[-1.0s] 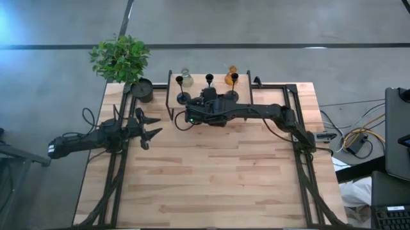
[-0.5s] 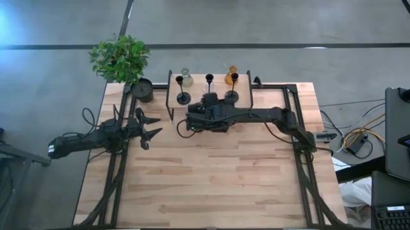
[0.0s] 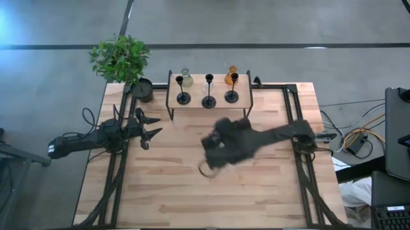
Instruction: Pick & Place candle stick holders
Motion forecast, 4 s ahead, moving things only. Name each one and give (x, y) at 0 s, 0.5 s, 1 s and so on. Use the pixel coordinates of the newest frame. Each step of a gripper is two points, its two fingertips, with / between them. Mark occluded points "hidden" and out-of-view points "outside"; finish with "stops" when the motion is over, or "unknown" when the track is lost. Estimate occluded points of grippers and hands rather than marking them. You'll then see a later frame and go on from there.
robot's right gripper: (213, 123)/(223, 118) (248, 137)/(248, 136) (243, 149)/(243, 149) (249, 152)/(249, 152) (254, 149)/(254, 149) (257, 146)/(257, 146) (262, 142)/(262, 142) stops

